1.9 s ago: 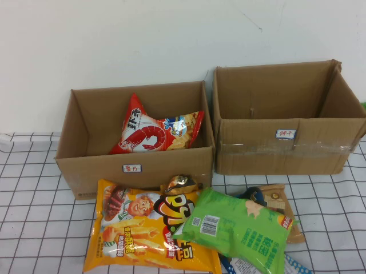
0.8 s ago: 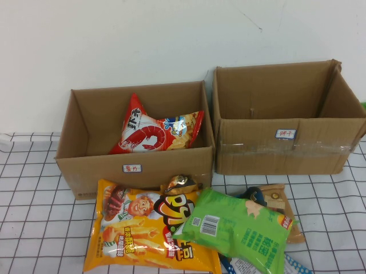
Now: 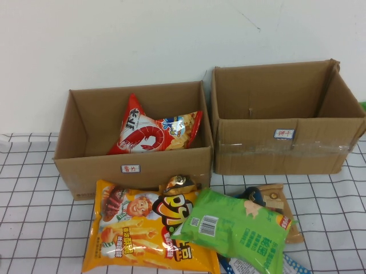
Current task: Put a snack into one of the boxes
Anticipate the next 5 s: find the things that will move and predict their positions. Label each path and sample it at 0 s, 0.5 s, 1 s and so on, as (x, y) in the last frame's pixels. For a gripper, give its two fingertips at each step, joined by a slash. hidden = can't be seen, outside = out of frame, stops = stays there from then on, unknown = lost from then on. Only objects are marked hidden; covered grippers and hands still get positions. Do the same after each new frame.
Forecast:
large yellow snack bag: (152, 228) (152, 228) (152, 228) (153, 228) (153, 228) (150, 206) (144, 169) (139, 131) (134, 113) (138, 117) (149, 141)
green snack bag: (237, 229) (237, 229) (237, 229) (238, 229) (238, 229) (238, 240) (236, 257) (234, 273) stops
robot's left gripper: (3, 256)/(3, 256) (79, 259)/(79, 259) (91, 235)/(114, 232) (93, 203)/(123, 197) (107, 212)/(134, 206) (126, 215)/(140, 211) (145, 206)/(146, 206) (120, 113)/(122, 113) (94, 72)/(96, 72) (110, 110)/(124, 110) (102, 75)/(112, 76)

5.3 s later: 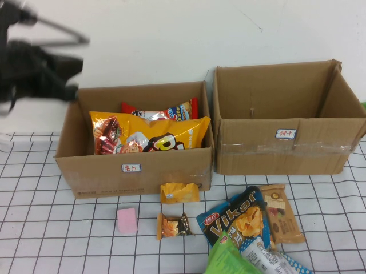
green snack bag: (234, 273) (234, 273) (234, 273) (234, 273) (234, 273) (234, 273) (232, 273) (230, 273) (230, 256) (220, 258) (217, 260)
small yellow toy: hidden hidden hidden hidden hidden hidden hidden (172, 272) (164, 271) stops
robot's left gripper: (90, 73)/(91, 73) (44, 182)/(44, 182) (27, 215)/(27, 215) (67, 237)/(67, 237) (53, 229)/(53, 229) stops
robot's right gripper: outside outside outside outside outside outside/(297, 273) outside/(261, 252) outside/(250, 258) (224, 228)/(224, 228) (215, 243)/(230, 215) outside/(235, 252)

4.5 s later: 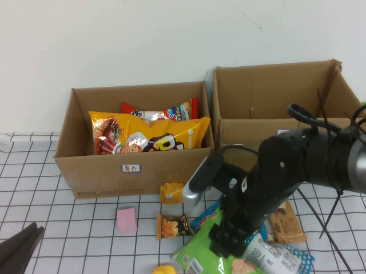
green snack bag: (220, 258) (217, 260) (214, 250) (205, 181) (174, 84) (153, 63) (152, 68) (152, 82) (128, 88) (109, 95) (97, 102)
robot's right gripper: (215, 243)/(230, 215) outside/(235, 252) (209, 265)/(220, 253) (201, 177)/(211, 162) (168, 85)/(182, 70) (150, 68)/(166, 55) (142, 78)/(160, 68) (148, 106)/(167, 96) (134, 112)/(139, 108) (119, 131)/(123, 126) (147, 61)/(147, 61)

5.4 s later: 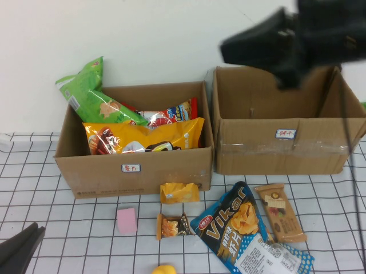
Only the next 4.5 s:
robot's left gripper: (51, 228)/(51, 228) (51, 228)/(51, 228) (52, 228)/(52, 228) (55, 230)/(55, 230) (56, 230)/(56, 230) (56, 230)/(56, 230) (57, 231)/(57, 231) (5, 235)/(5, 235) outside outside
robot's right gripper: (228, 46)/(228, 46) outside outside outside outside stops

